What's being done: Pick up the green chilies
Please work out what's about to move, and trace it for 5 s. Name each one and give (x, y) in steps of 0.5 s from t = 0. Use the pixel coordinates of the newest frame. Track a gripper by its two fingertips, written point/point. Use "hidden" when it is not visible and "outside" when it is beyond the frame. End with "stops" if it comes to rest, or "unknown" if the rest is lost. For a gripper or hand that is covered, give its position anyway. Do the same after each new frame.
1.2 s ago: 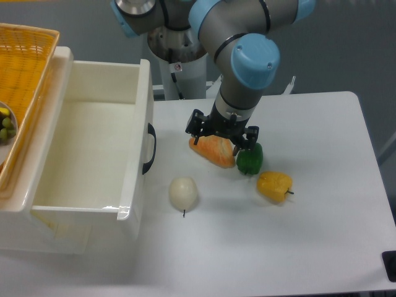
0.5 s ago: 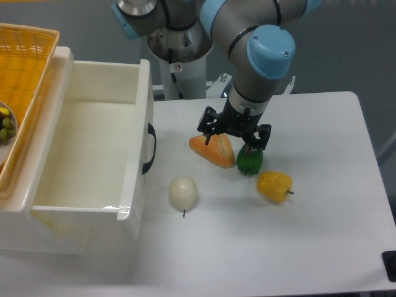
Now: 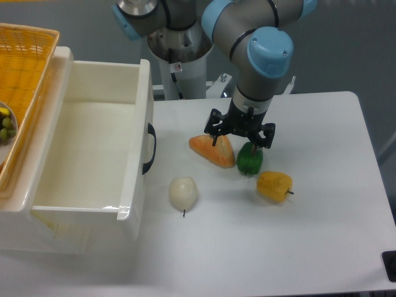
green bell pepper: (249, 158) (249, 158) (249, 158) (249, 158) (249, 158) (249, 158) (249, 158) (252, 160) (257, 163) (258, 155) (246, 144)
gripper: (248, 153)/(213, 145) (250, 154)/(216, 146) (247, 153)/(215, 145) (253, 153)/(222, 147) (259, 158)/(229, 152) (262, 159)/(232, 153) (262, 161)/(233, 156) (259, 162)/(235, 158) (264, 165)/(246, 162) (269, 155)/(250, 151) (254, 142)/(233, 137)

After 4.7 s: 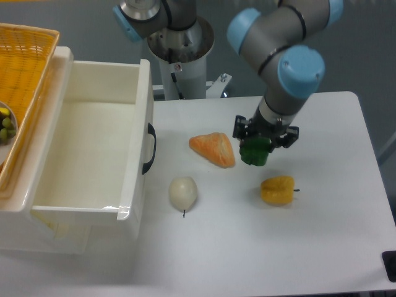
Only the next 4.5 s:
green bell pepper: (256, 150) (239, 139) (214, 127) (187, 114) (165, 103) (150, 99) (143, 100) (130, 102) (116, 106) (105, 109)
gripper: (263, 149)/(243, 145) (249, 138)/(228, 135) (225, 125)/(203, 123) (196, 111)/(172, 108) (175, 97)/(150, 93) (162, 96)/(137, 92) (156, 97)/(131, 93) (150, 100)/(123, 96) (128, 107)/(100, 102) (116, 111)/(88, 105)

